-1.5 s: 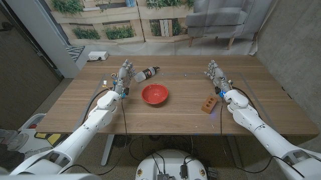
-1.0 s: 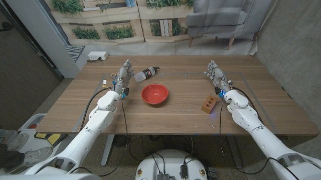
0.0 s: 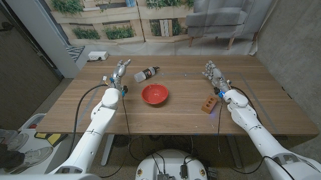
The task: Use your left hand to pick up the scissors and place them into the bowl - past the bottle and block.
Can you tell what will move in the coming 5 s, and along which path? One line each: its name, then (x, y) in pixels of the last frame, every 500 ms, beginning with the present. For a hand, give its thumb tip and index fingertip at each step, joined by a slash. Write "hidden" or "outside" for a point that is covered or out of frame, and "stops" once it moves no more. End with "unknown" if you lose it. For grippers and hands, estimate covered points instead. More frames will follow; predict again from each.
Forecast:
left hand: (130, 60)/(121, 60) (130, 61)/(120, 59) (130, 61)/(119, 58) (130, 62)/(118, 57) (128, 64)/(114, 55) (125, 66)/(110, 53) (123, 66)/(107, 55) (121, 69)/(104, 58) (120, 73)/(102, 63) (118, 78)/(101, 68) (116, 82)/(102, 73)
right hand: (210, 61)/(207, 64) (209, 61)/(206, 64) (208, 61)/(205, 64) (207, 60)/(204, 64) (206, 60)/(203, 63) (205, 60)/(202, 63) (206, 61)/(202, 64) (206, 62)/(202, 65) (205, 63)/(201, 66) (204, 64)/(200, 67) (203, 64)/(199, 67)

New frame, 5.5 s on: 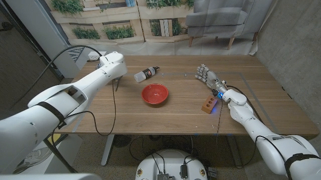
left hand: (113, 82)/(103, 75) (110, 84)/(104, 78) (110, 85)/(104, 79) (109, 86)/(105, 80) (108, 87)/(105, 82) (108, 89)/(107, 83) (109, 89)/(108, 84) (108, 89)/(108, 84) (105, 89)/(108, 84) (102, 89)/(108, 84) (99, 89)/(108, 83)

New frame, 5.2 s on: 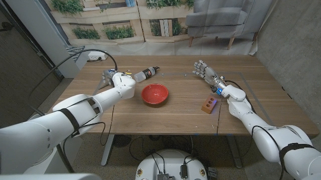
orange-handled scissors: hidden hidden (116, 74) (118, 72) (121, 70) (123, 68) (127, 66) (131, 64) (135, 64) (140, 64) (144, 65)
left hand: (98, 89)/(108, 83) (103, 86)/(110, 81) (109, 82)/(111, 78) (112, 78)/(114, 75) (116, 75)/(116, 72) (119, 72)/(119, 69) (123, 70)/(123, 66) (128, 69)/(128, 65) (132, 69)/(132, 64) (136, 69)/(137, 64) (139, 70)/(141, 65)

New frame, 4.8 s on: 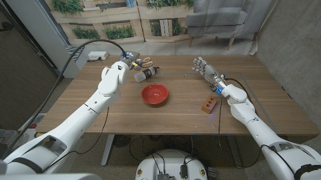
orange-handled scissors: (142, 64) (146, 66) (150, 67) (154, 68) (156, 71) (157, 74) (158, 77) (156, 81) (155, 84) (153, 88) (152, 90)
left hand: (138, 69)/(139, 64) (142, 71)/(143, 65) (145, 72)/(147, 66) (149, 73)/(151, 67) (151, 75)/(153, 70) (152, 77)/(155, 72) (153, 80)/(155, 75) (152, 83)/(154, 79) (151, 87)/(153, 83) (151, 90)/(152, 86) (150, 92)/(151, 88)

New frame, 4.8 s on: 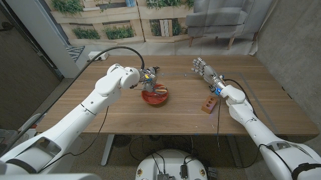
left hand: (150, 91)/(151, 88) (149, 92)/(150, 89) (148, 93)/(149, 89) (147, 93)/(148, 90) (149, 93)/(150, 87) (151, 91)/(152, 84) (152, 89)/(154, 79) (154, 84)/(156, 72) (157, 76)/(154, 62) (159, 67)/(152, 54) (157, 58)/(149, 50)

